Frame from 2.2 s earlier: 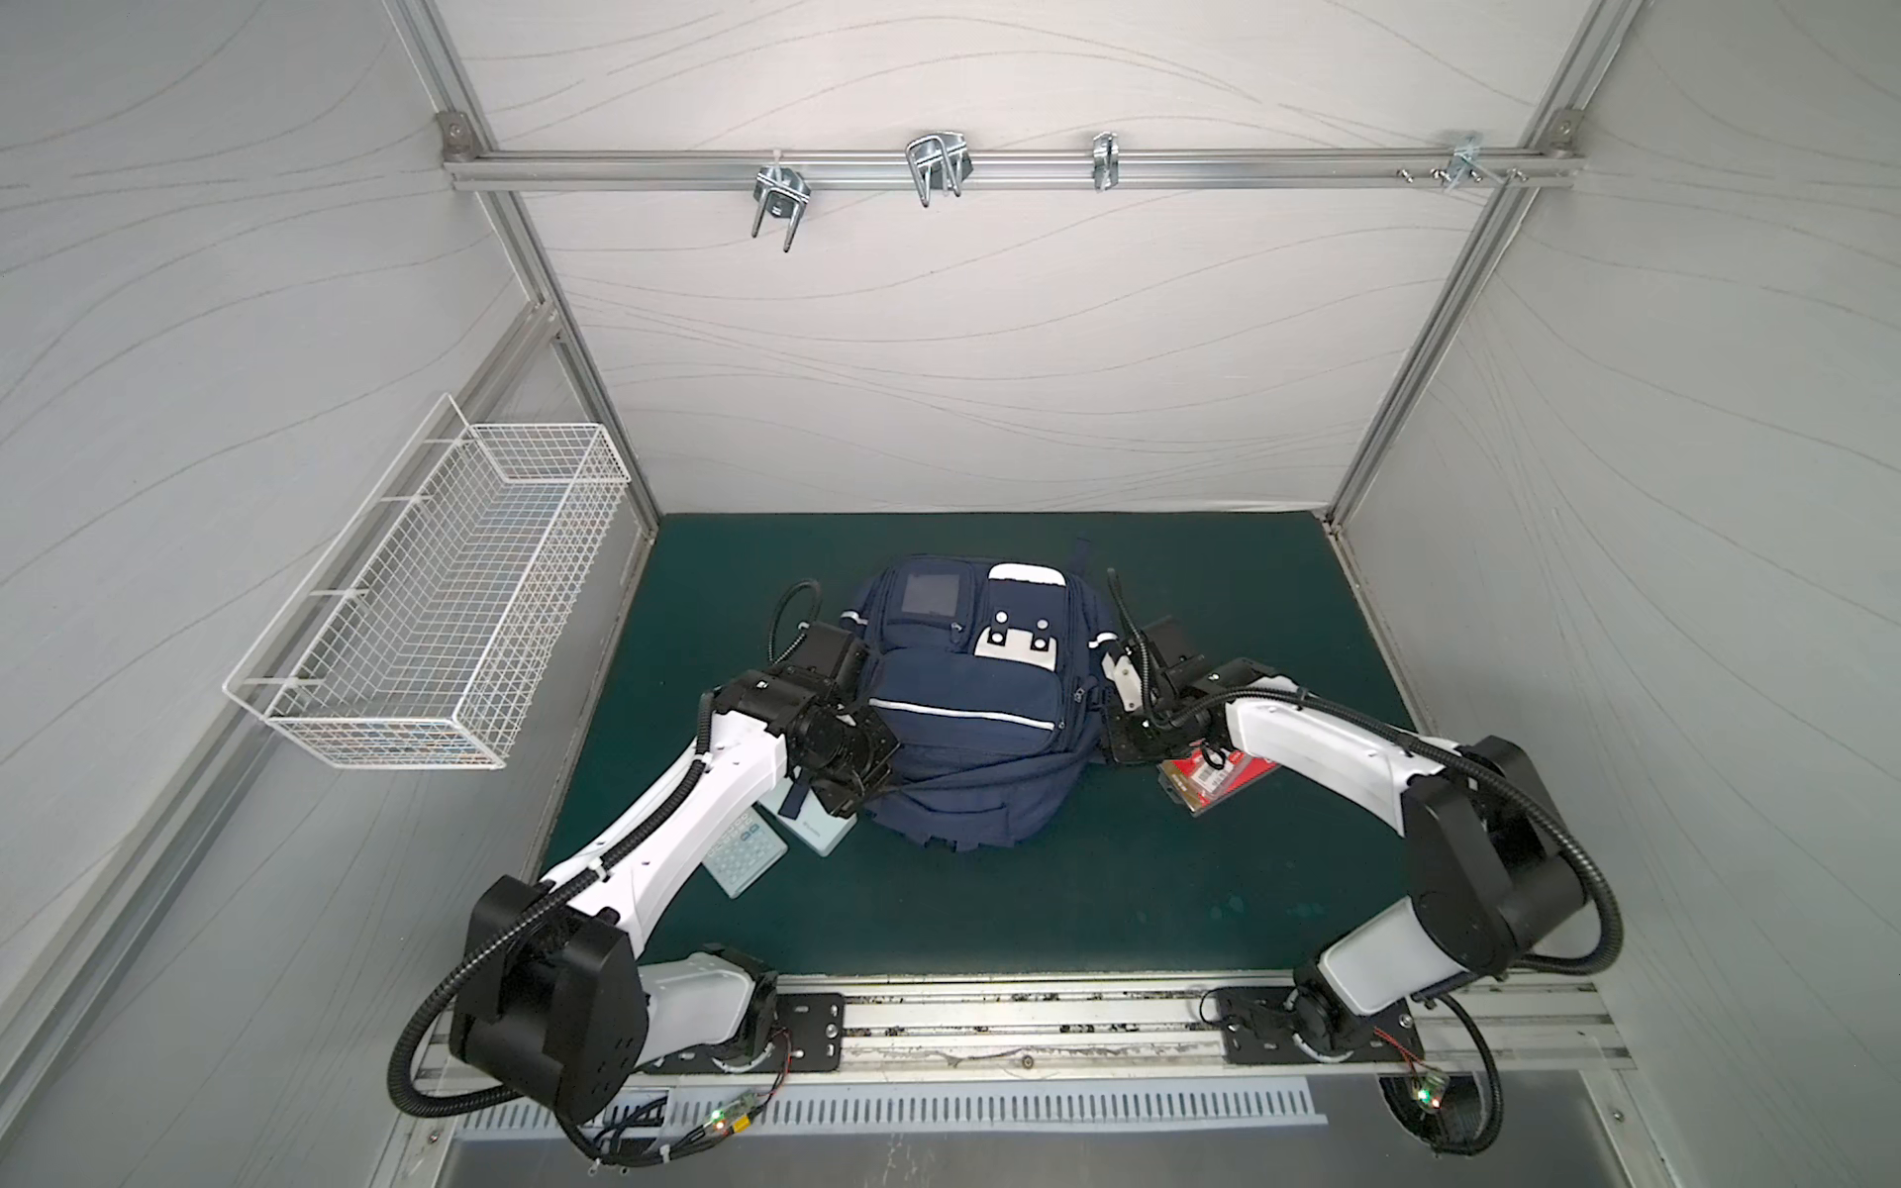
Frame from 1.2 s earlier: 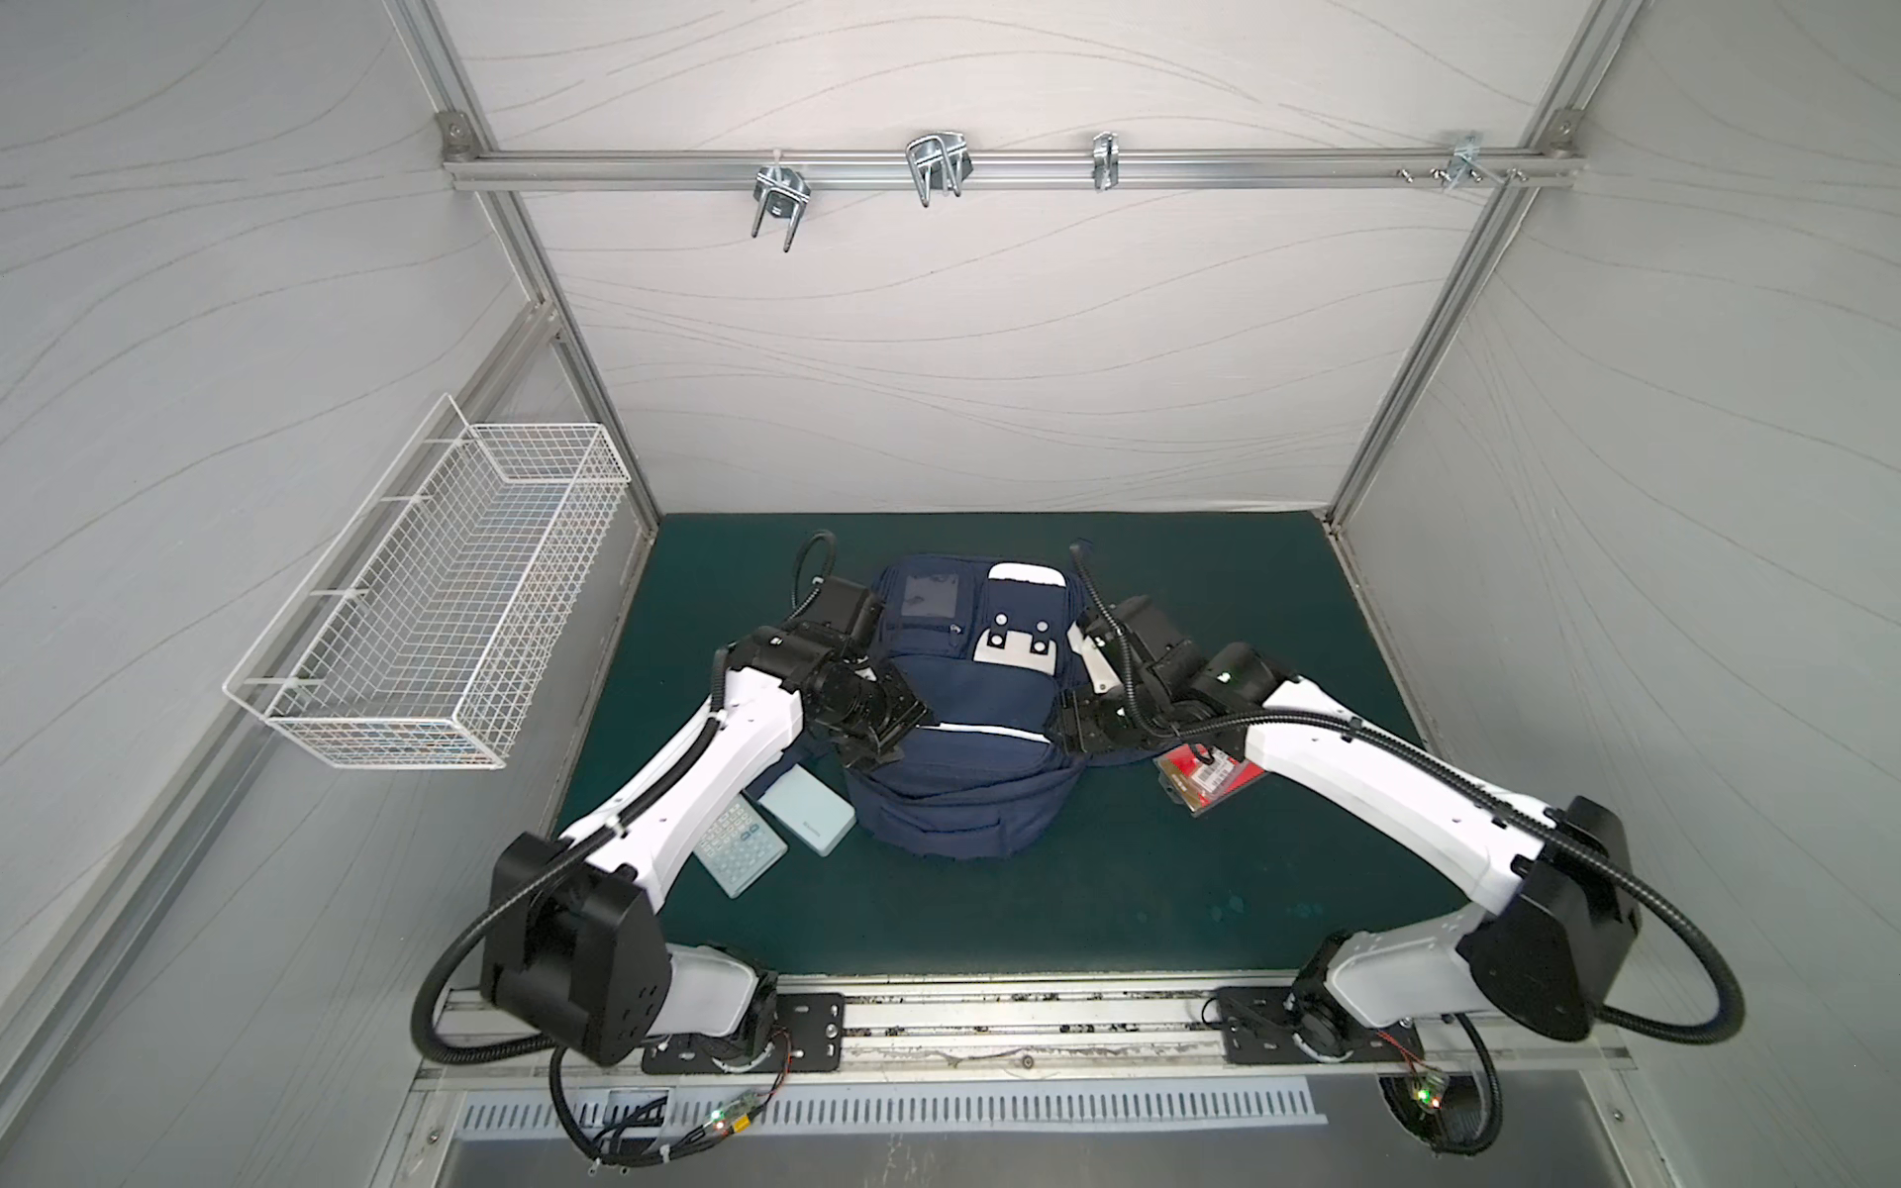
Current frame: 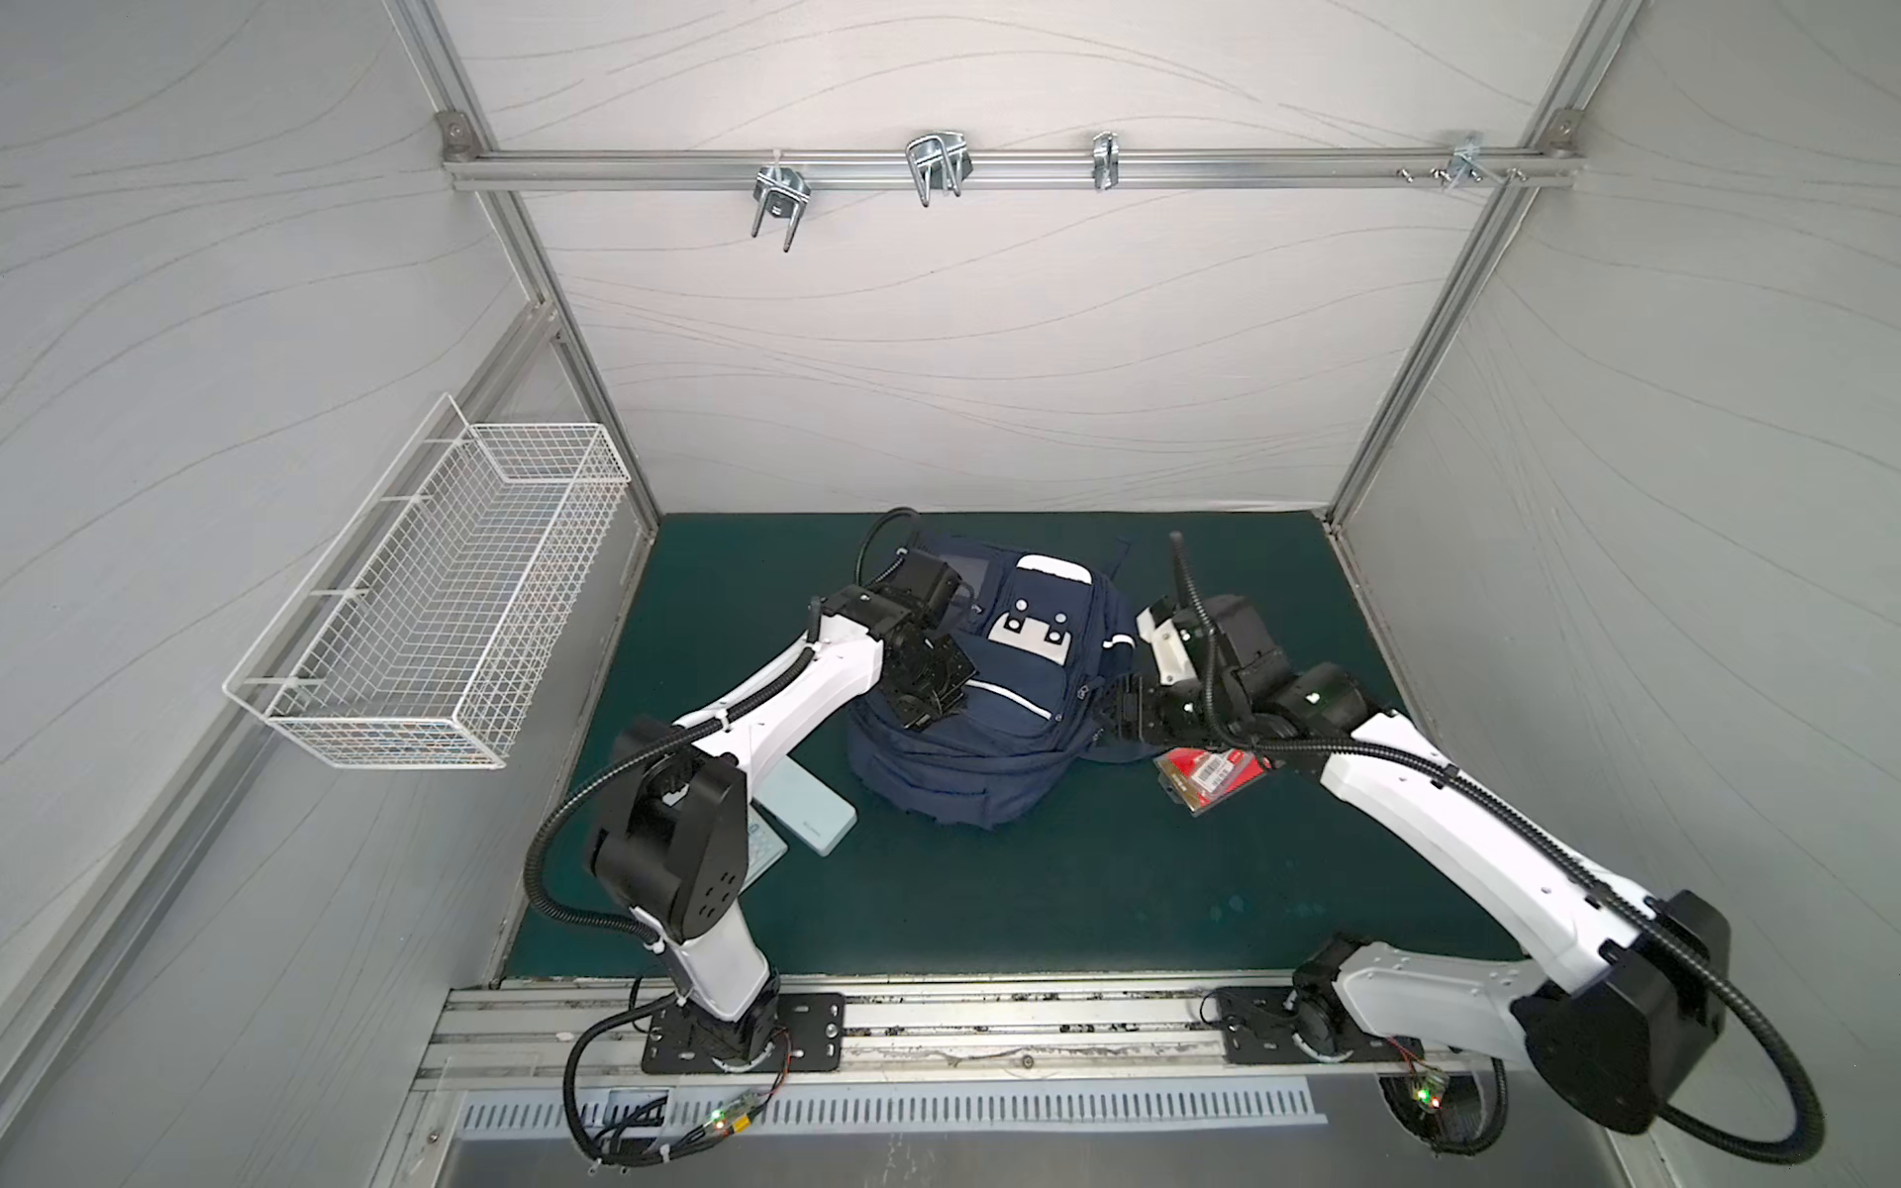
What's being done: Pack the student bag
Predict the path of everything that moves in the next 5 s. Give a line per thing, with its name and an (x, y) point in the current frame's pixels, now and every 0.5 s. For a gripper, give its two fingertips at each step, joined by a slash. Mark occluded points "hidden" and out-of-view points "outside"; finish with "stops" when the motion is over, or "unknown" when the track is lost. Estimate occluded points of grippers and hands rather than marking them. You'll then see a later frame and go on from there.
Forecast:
right gripper: (1102, 722)/(1102, 701) (1098, 682)/(1096, 663) (1084, 692)/(1081, 676) (1075, 708)/(1072, 693) (1076, 713)/(1073, 699) (1079, 714)/(1076, 699) (1079, 699)/(1076, 684) (1078, 699)/(1075, 684) (1076, 714)/(1072, 699) (1074, 730)/(1068, 716) (1077, 736)/(1071, 722)

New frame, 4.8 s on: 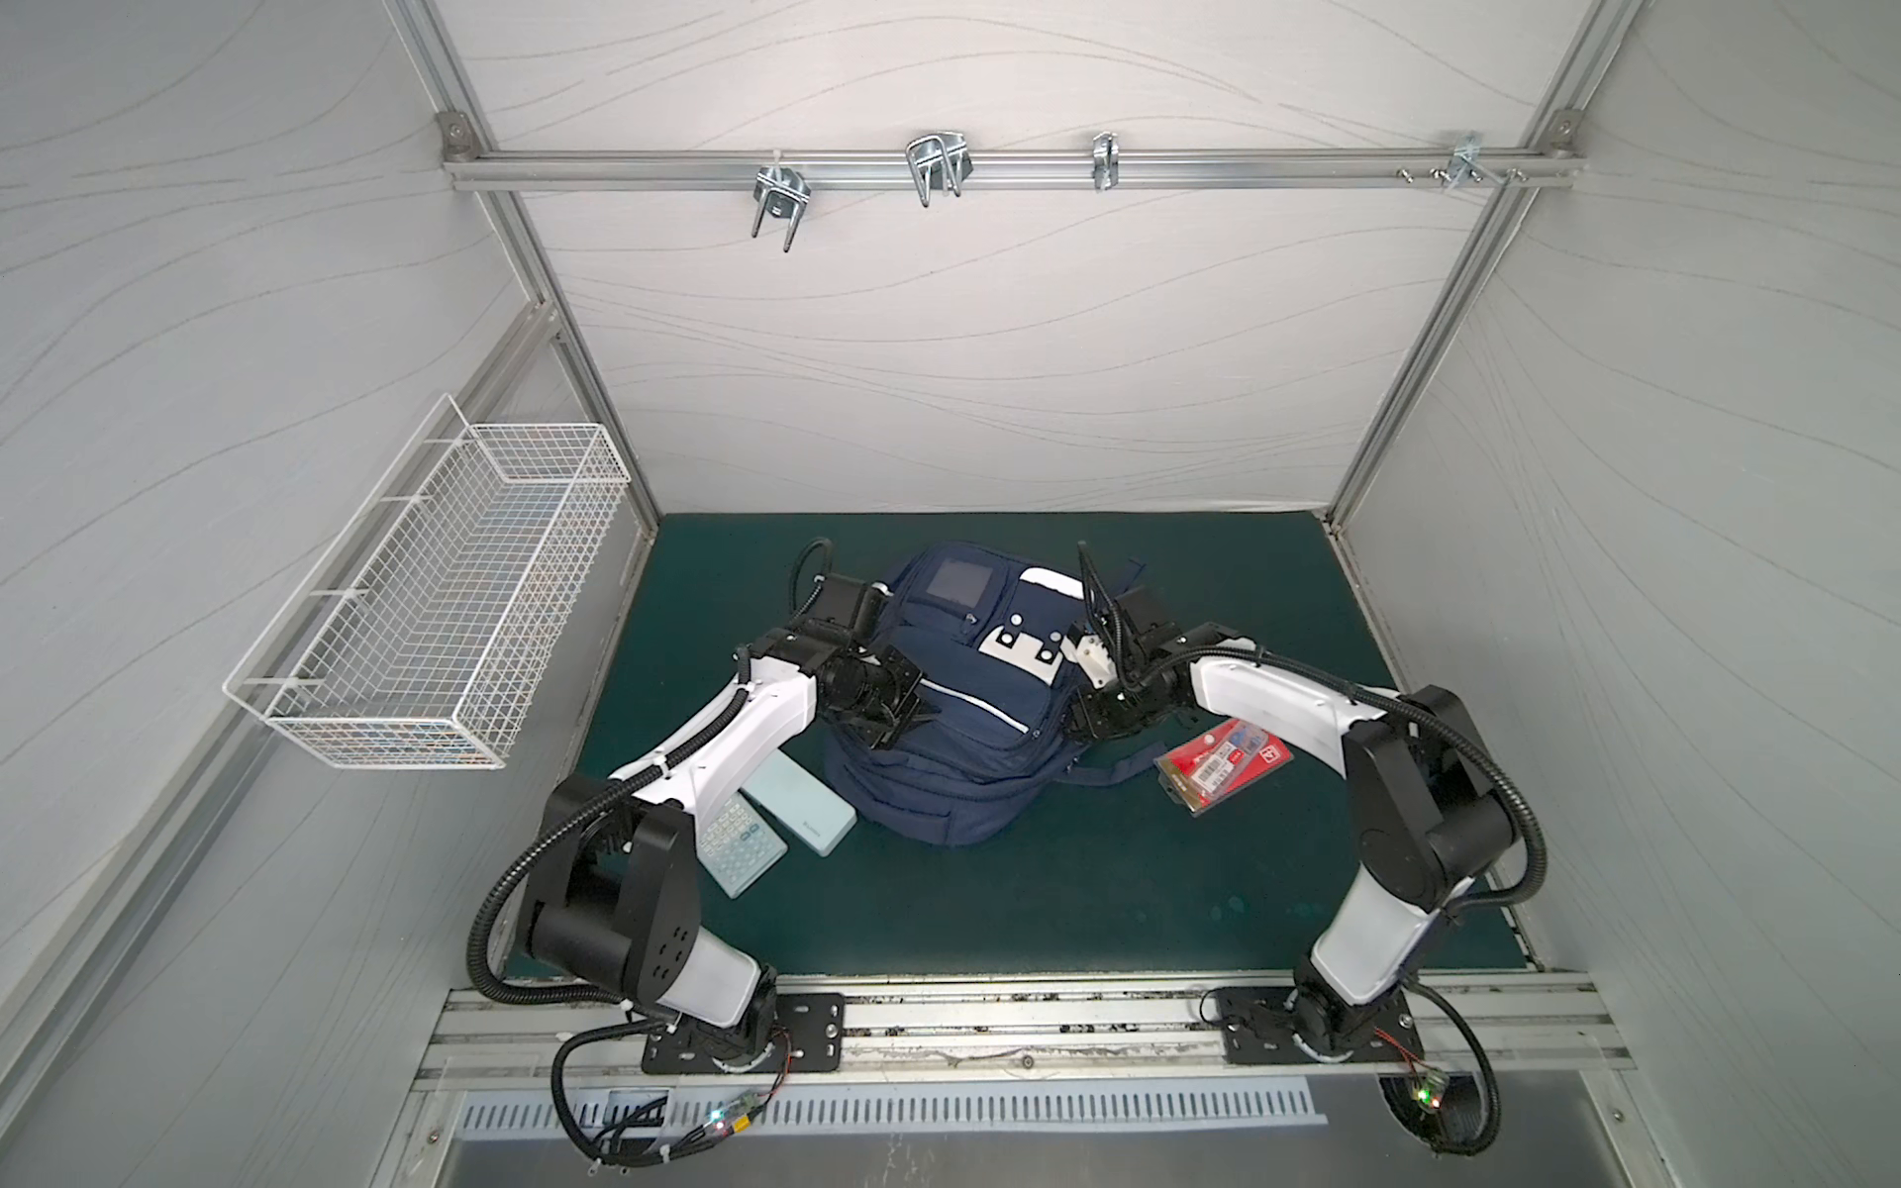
right gripper: (1075, 734)/(1069, 719) (1078, 740)/(1072, 725) (1064, 775)/(1056, 760) (1056, 770)/(1048, 755) (1051, 751)/(1044, 736) (1051, 750)/(1045, 736) (1050, 769)/(1042, 754) (979, 779)/(970, 766) (955, 759)/(946, 744) (995, 763)/(986, 748) (953, 766)/(944, 751)

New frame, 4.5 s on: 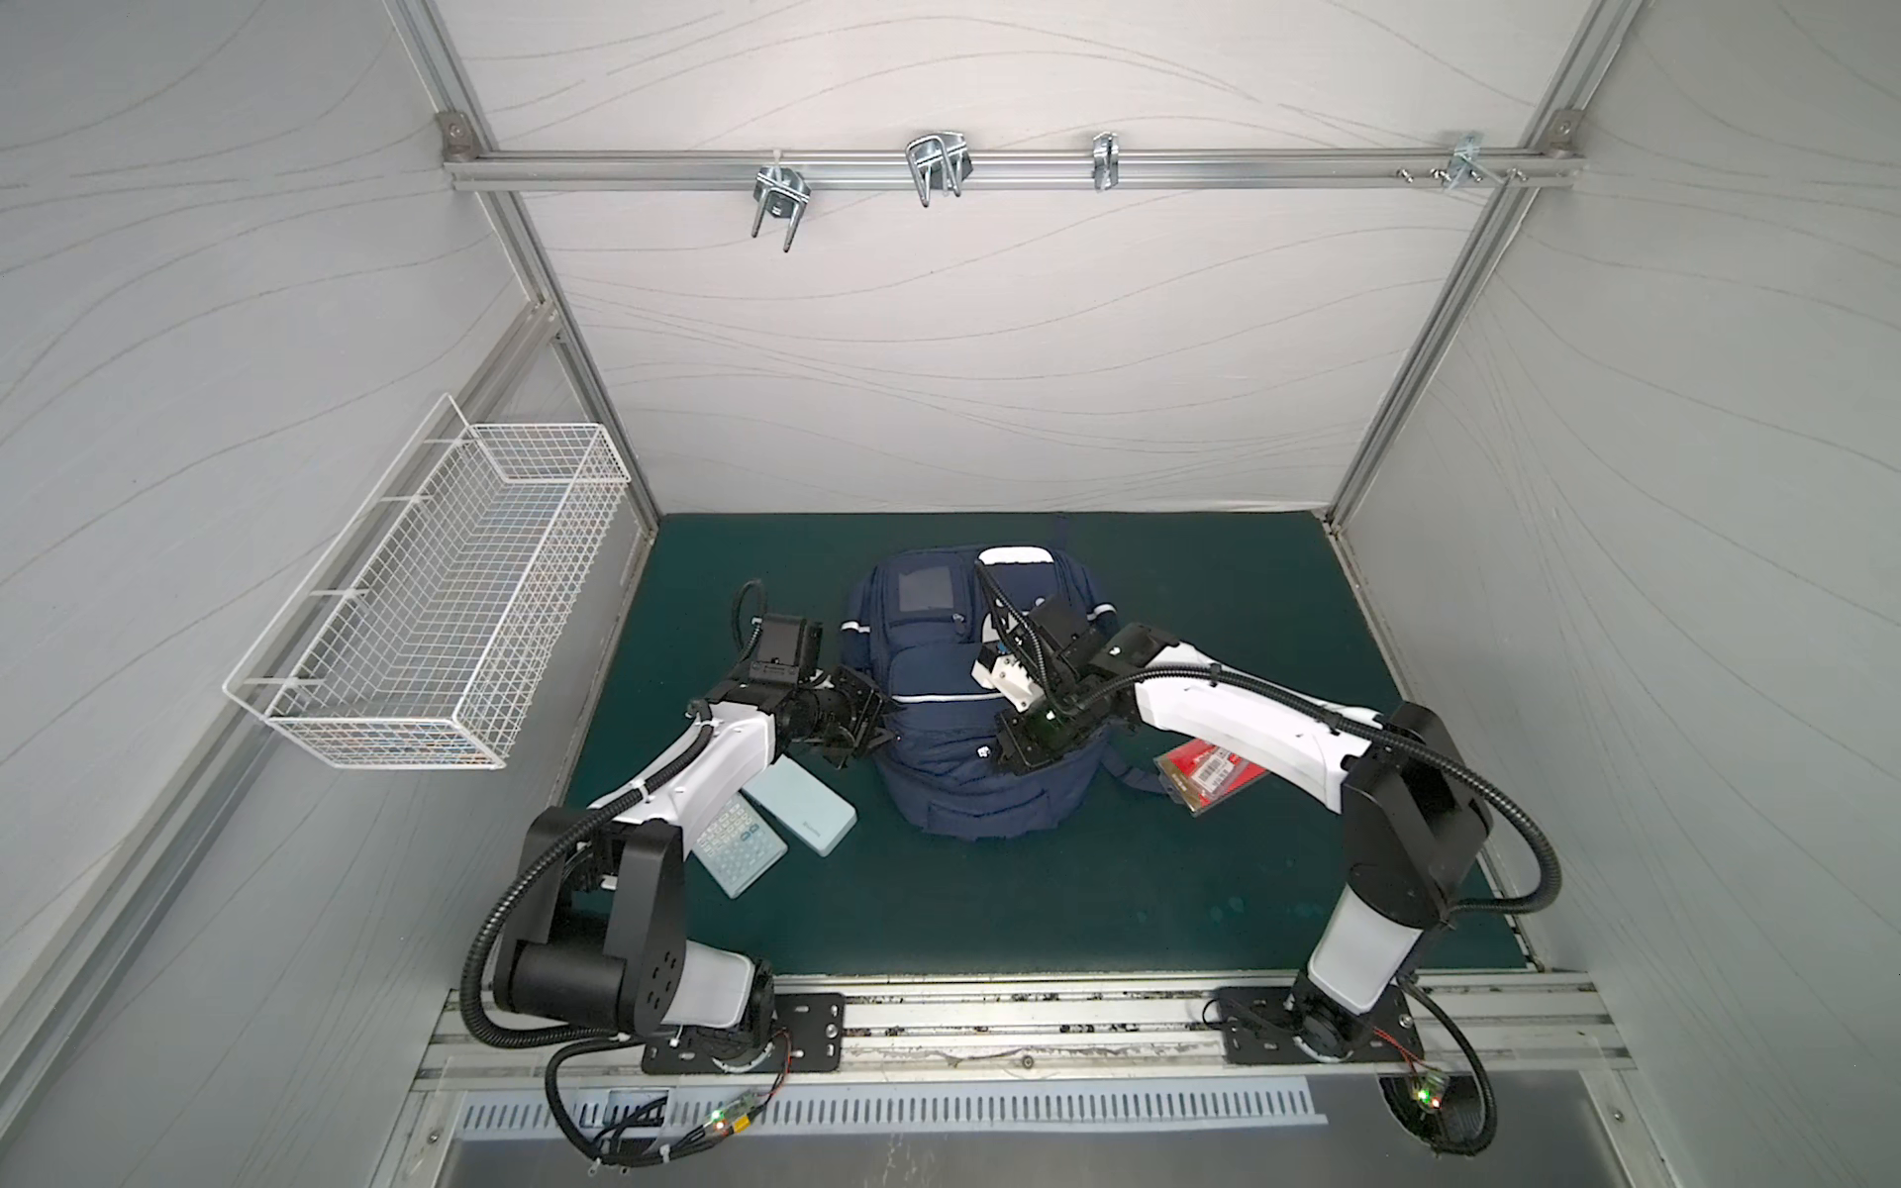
light blue pencil case: (793, 796) (793, 796) (793, 796) (793, 796) (793, 796) (787, 792) (794, 771) (811, 739) (828, 707) (912, 710) (964, 713)
left gripper: (885, 734)/(897, 722) (880, 736)/(892, 724) (874, 739)/(886, 727) (882, 733)/(894, 721) (867, 712)/(881, 689) (776, 792)/(797, 753) (745, 826)/(768, 776) (764, 811)/(785, 753) (783, 796)/(801, 729) (863, 738)/(881, 665) (906, 706)/(929, 646)
right gripper: (998, 763)/(989, 748) (949, 766)/(941, 751) (901, 769)/(892, 754) (889, 763)/(880, 748) (906, 811)/(893, 789) (854, 851)/(838, 828) (839, 843)/(822, 820) (860, 807)/(845, 786) (881, 771)/(869, 752) (954, 770)/(942, 753) (1000, 772)/(988, 754)

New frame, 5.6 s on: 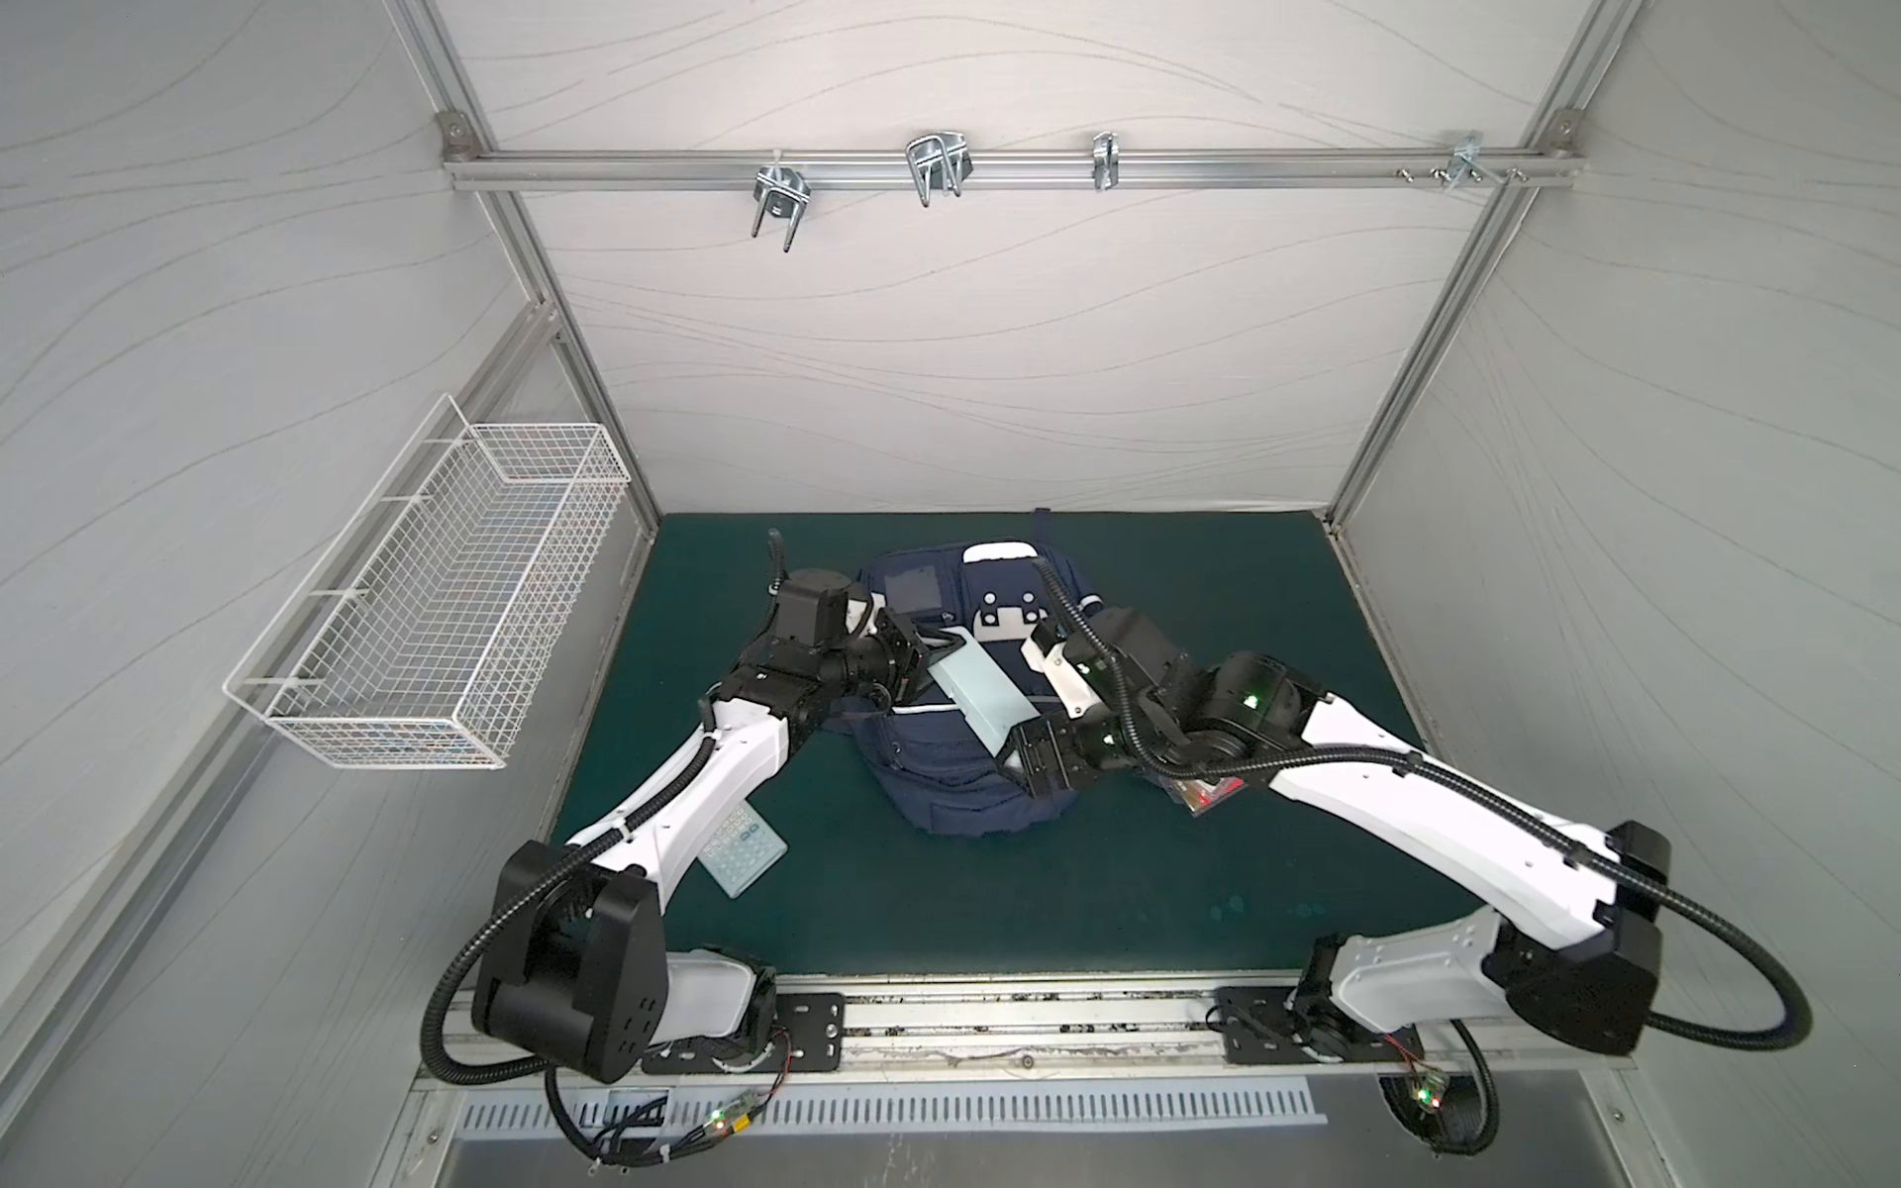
light blue pencil case: (989, 698) (1009, 656) (1017, 651) (1043, 652) (1087, 651) (1154, 716) (1163, 745) (1167, 757) hidden hidden hidden
left gripper: (933, 680)/(959, 639) (957, 621)/(984, 579) (968, 609)/(995, 567) (968, 613)/(991, 575) (963, 619)/(977, 588) (980, 751)/(1009, 746) (1011, 778)/(1029, 764) (1001, 738)/(1019, 729) (1000, 728)/(1018, 717) (999, 718)/(1017, 705) (972, 724)/(991, 706)
right gripper: (1022, 760)/(1010, 742) (1076, 728)/(1067, 698) (1067, 714)/(1056, 693) (1077, 710)/(1065, 696) (1120, 710)/(1108, 698) (1178, 764)/(1166, 752) (1186, 792)/(1174, 781) (1185, 802)/(1174, 789) (1164, 777)/(1153, 760) (1143, 753)/(1133, 730) (1125, 738)/(1117, 711)

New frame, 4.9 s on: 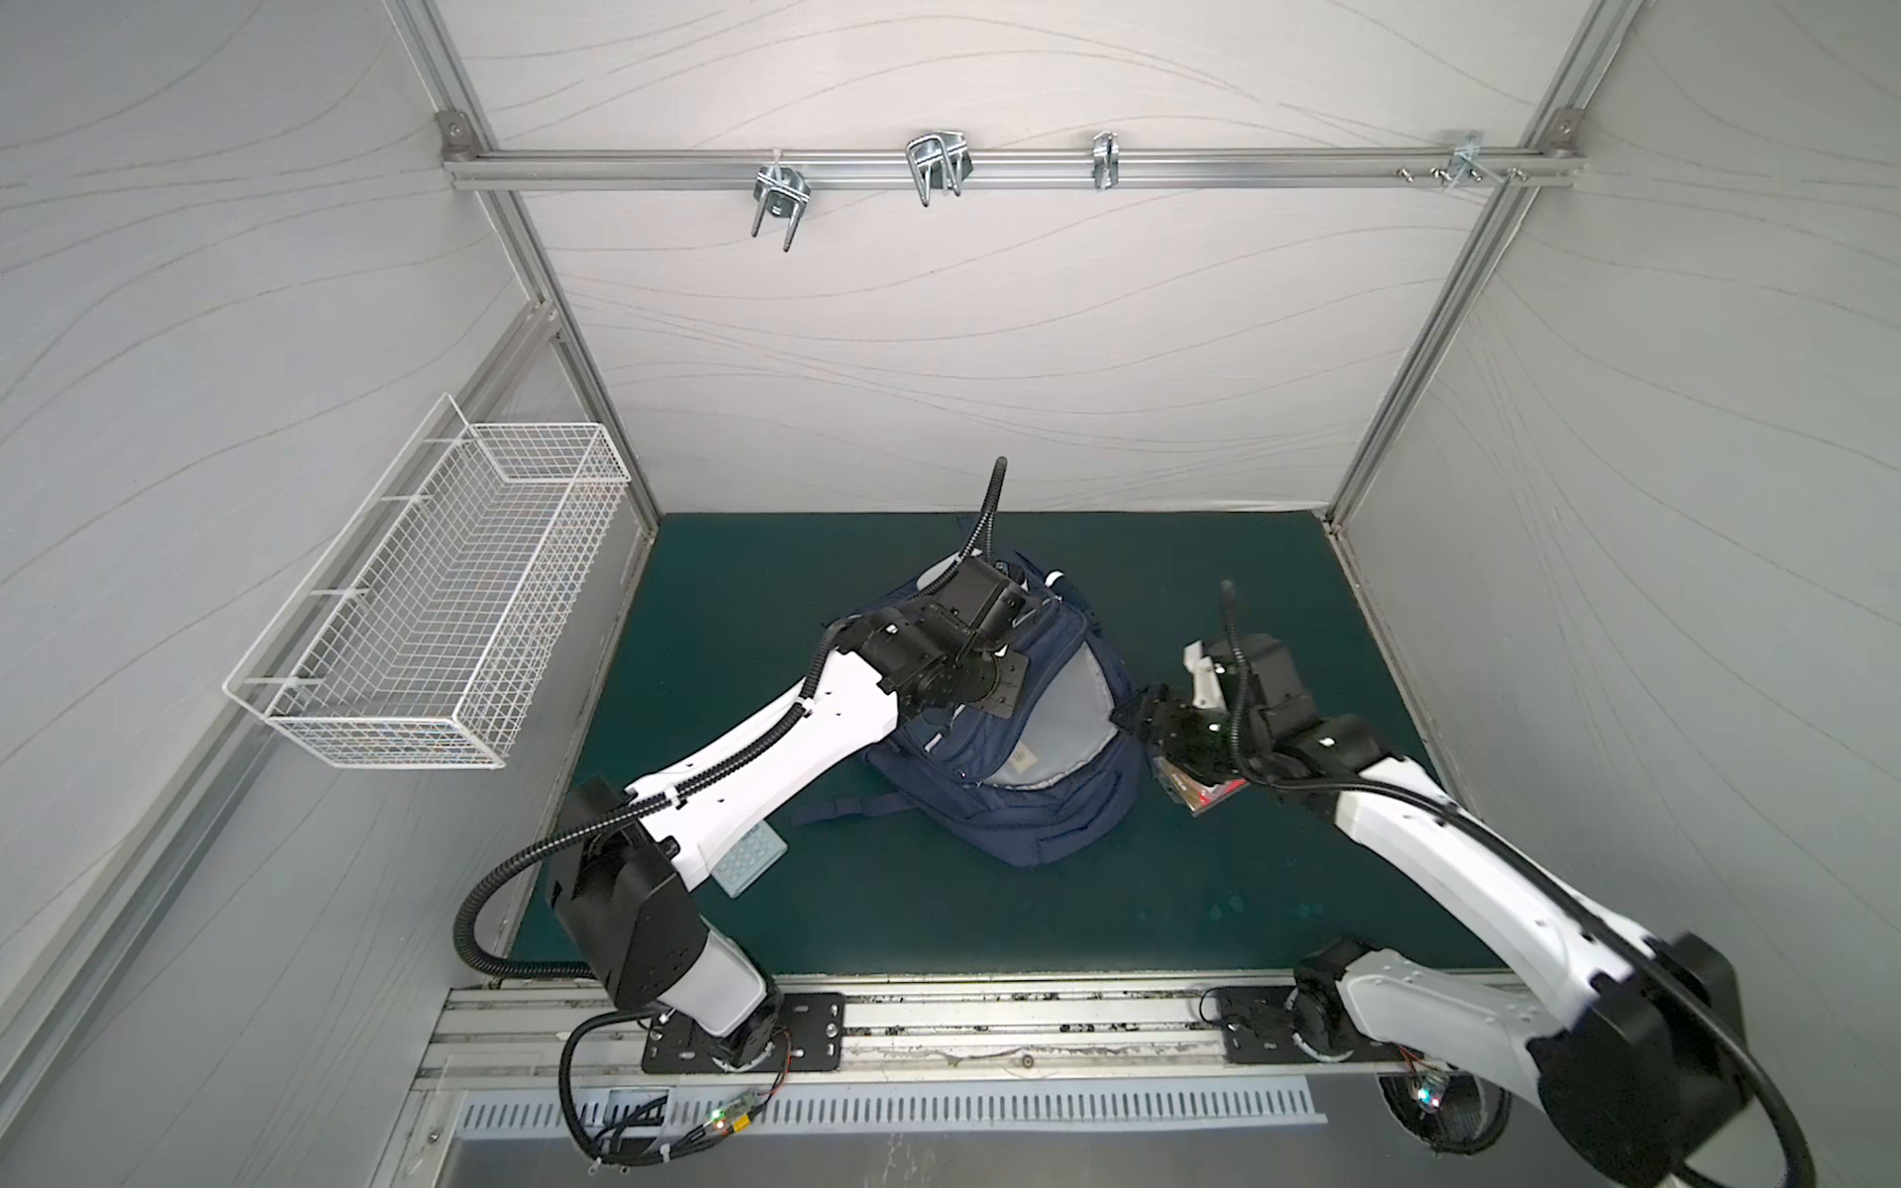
light blue calculator: (734, 841) (734, 841) (734, 841) (735, 838) (739, 832) (794, 793) (887, 739) (926, 733) (938, 733) (1001, 715) (1210, 690)
left gripper: (998, 710)/(1016, 695) (868, 781)/(893, 752) (739, 853)/(770, 808) (714, 852)/(748, 811) (716, 827)/(746, 802) (771, 785)/(797, 760) (868, 721)/(890, 690) (908, 710)/(929, 679) (922, 709)/(943, 678) (949, 704)/(979, 671) (1027, 733)/(1059, 730)
right gripper: (1126, 734)/(1117, 707) (1123, 757)/(1118, 727) (1120, 779)/(1120, 747) (1127, 785)/(1127, 752) (1137, 787)/(1137, 754) (1100, 778)/(1101, 744) (1003, 755)/(1008, 717) (963, 750)/(969, 724) (955, 746)/(960, 729) (1012, 739)/(1015, 725) (1219, 729)/(1207, 717)

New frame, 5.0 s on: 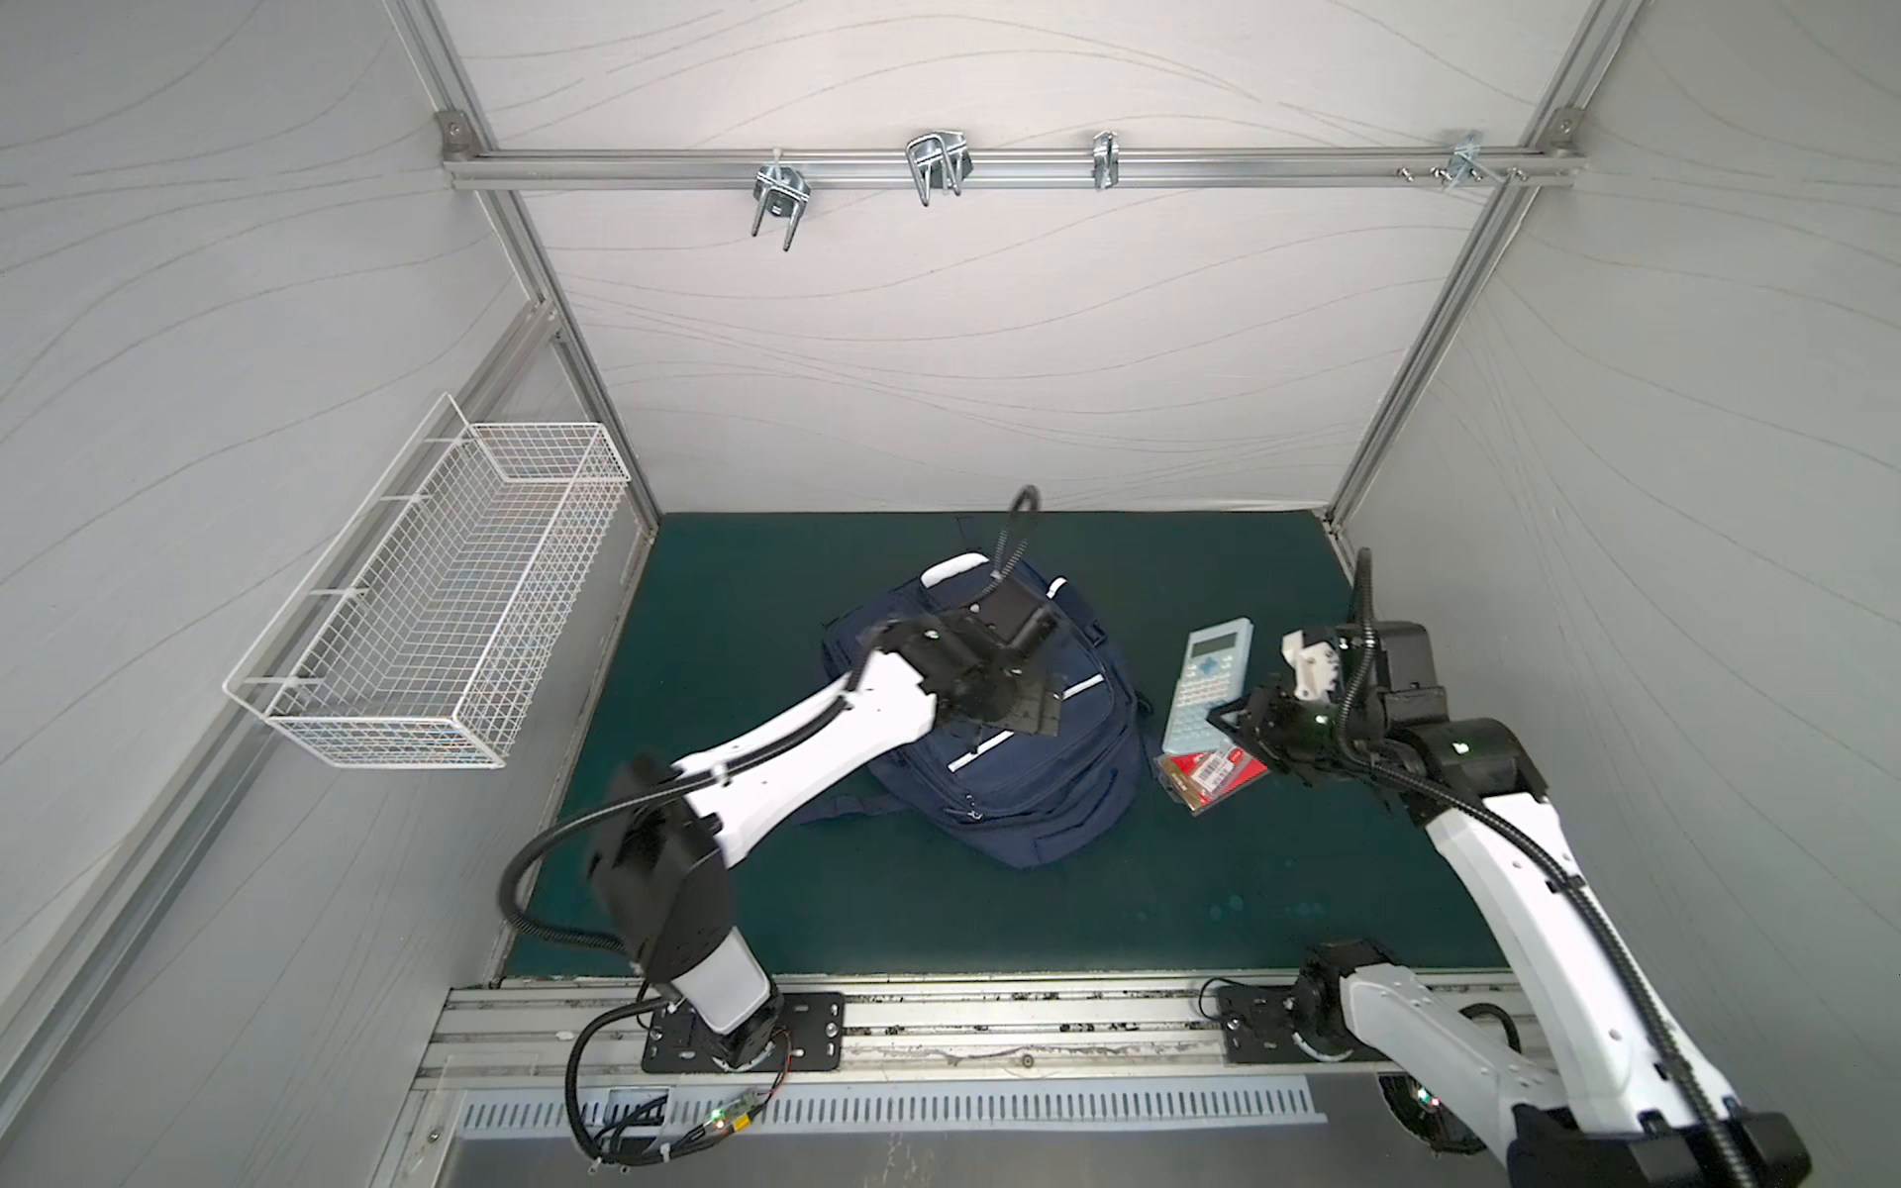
navy blue backpack: (980, 707) (980, 707) (986, 707) (998, 733) (1001, 740) (997, 740) (993, 737) (992, 737) (992, 737) (1009, 709) (1010, 707)
light blue calculator: (1209, 686) (1221, 751) (1188, 748) (1078, 758) (1038, 771) hidden hidden hidden hidden hidden hidden
left gripper: (1025, 731)/(1058, 728) (1063, 772)/(1087, 760) (1046, 725)/(1063, 713) (1010, 718)/(1028, 703) (1001, 720)/(1019, 705) (1001, 724)/(1019, 709) (986, 733)/(999, 699) (923, 824)/(940, 790) (943, 818)/(961, 791) (964, 764)/(979, 743) (963, 753)/(978, 733)
right gripper: (1218, 725)/(1206, 713) (1233, 790)/(1221, 778) (1206, 784)/(1194, 772) (1086, 777)/(1077, 765) (1054, 751)/(1046, 735) (1050, 740)/(1043, 720) (1125, 781)/(1123, 751) (1142, 853)/(1139, 821) (1093, 894)/(1085, 862) (1051, 889)/(1040, 859) (1046, 856)/(1037, 831)

